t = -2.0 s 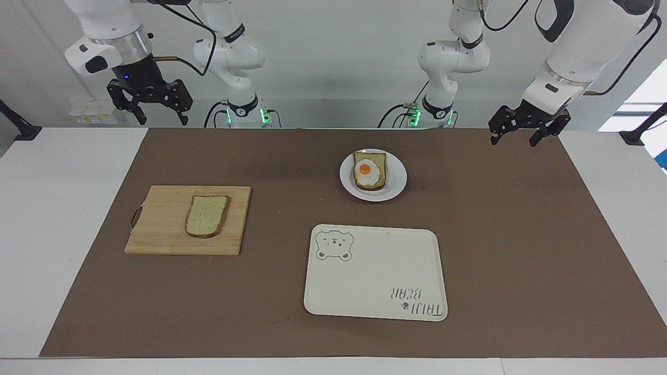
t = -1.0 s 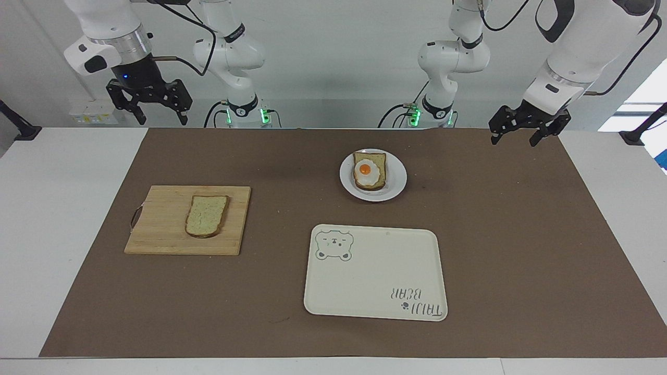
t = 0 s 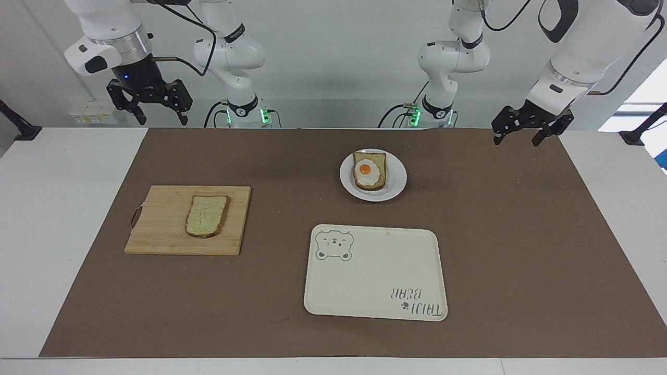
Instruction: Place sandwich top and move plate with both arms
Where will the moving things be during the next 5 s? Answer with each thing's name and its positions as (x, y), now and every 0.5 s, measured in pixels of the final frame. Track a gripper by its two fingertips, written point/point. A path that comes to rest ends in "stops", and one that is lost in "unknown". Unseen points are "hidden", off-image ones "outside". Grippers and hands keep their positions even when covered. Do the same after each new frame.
robot's right gripper: (145, 122)/(184, 123) (145, 122)/(184, 123) (145, 122)/(184, 123) (146, 124)/(185, 124) (148, 145)/(184, 146) (158, 185)/(192, 184) (165, 208)/(197, 204) (177, 209)/(205, 206) (180, 212)/(205, 210) (191, 213)/(197, 212) (193, 213)/(194, 213)

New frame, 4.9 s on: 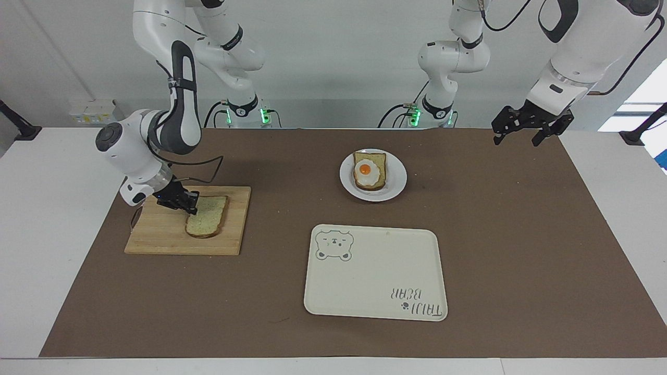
plain bread slice: (207, 216) (207, 216) (204, 217) (200, 199) (204, 192) (224, 185) (259, 178) (293, 169) (324, 163) (352, 163) (372, 168)
robot's right gripper: (193, 213)/(194, 213) (192, 213)/(194, 213) (188, 212)/(189, 212) (184, 194)/(185, 193) (192, 180)/(193, 179) (218, 177)/(220, 176) (256, 171)/(258, 170) (290, 159)/(291, 159) (313, 156)/(315, 155) (341, 156)/(342, 155) (357, 162)/(359, 162)

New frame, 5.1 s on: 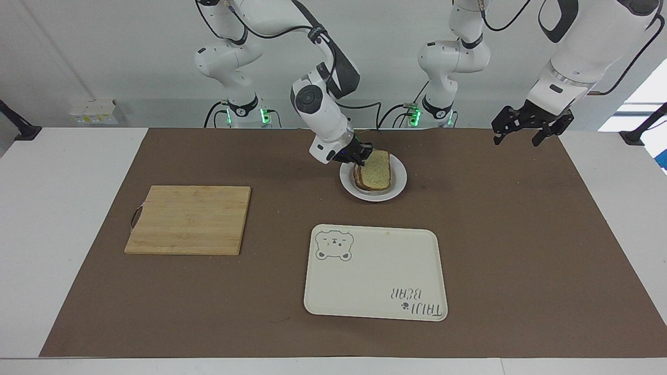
robot's left gripper: (498, 141)/(534, 142) (498, 141)/(534, 142) (498, 141)/(534, 142) (498, 141)/(534, 142) (498, 141)/(534, 142) (472, 143)/(506, 147) (434, 163)/(459, 171) (418, 165)/(436, 178) (407, 165)/(423, 178) (396, 168)/(406, 176) (389, 171)/(391, 172)
robot's right gripper: (361, 165)/(363, 165) (360, 171)/(362, 171) (353, 174)/(368, 171) (318, 178)/(346, 172) (276, 169)/(306, 165) (230, 169)/(262, 167) (192, 162)/(225, 162) (161, 150)/(197, 152) (138, 125)/(177, 128) (136, 114)/(175, 117) (138, 112)/(178, 114)

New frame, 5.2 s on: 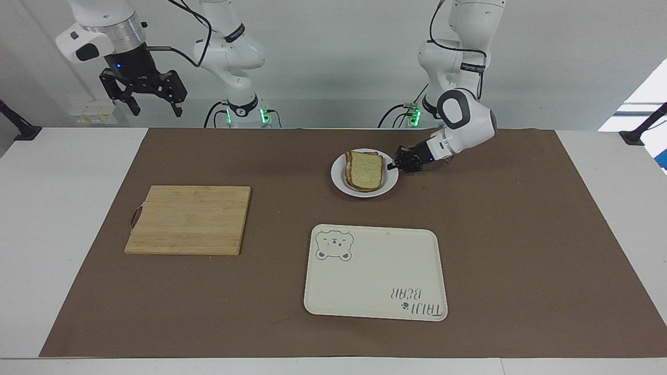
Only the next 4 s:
plain bread slice: (366, 171) (373, 179) (380, 196) (383, 220) (384, 243) (378, 260) stops
round white plate: (365, 173) (371, 180) (379, 197) (381, 220) (382, 243) (376, 261) stops
toast with fried egg: (361, 169) (368, 176) (375, 192) (377, 214) (377, 237) (372, 254) stops
robot's left gripper: (390, 170)/(391, 172) (401, 176)/(401, 177) (409, 190)/(409, 191) (415, 216)/(416, 217) (408, 245)/(408, 245) (413, 249)/(419, 253) (444, 238)/(459, 243) (483, 211)/(511, 213) (509, 175)/(544, 173)

